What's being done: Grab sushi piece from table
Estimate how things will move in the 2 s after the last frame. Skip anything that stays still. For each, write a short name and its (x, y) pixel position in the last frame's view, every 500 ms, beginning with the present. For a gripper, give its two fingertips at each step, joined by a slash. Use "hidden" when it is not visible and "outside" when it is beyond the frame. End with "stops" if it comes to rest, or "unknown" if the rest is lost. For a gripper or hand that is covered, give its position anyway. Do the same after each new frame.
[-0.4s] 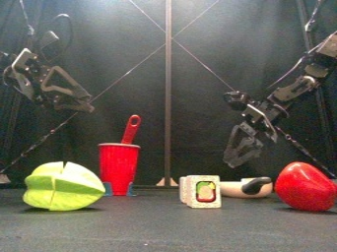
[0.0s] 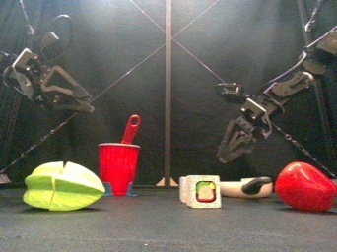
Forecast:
right gripper: (219, 156)/(224, 163) (199, 165)/(203, 168) (188, 174)/(191, 176) (187, 173)/(191, 176) (187, 174)/(194, 178)

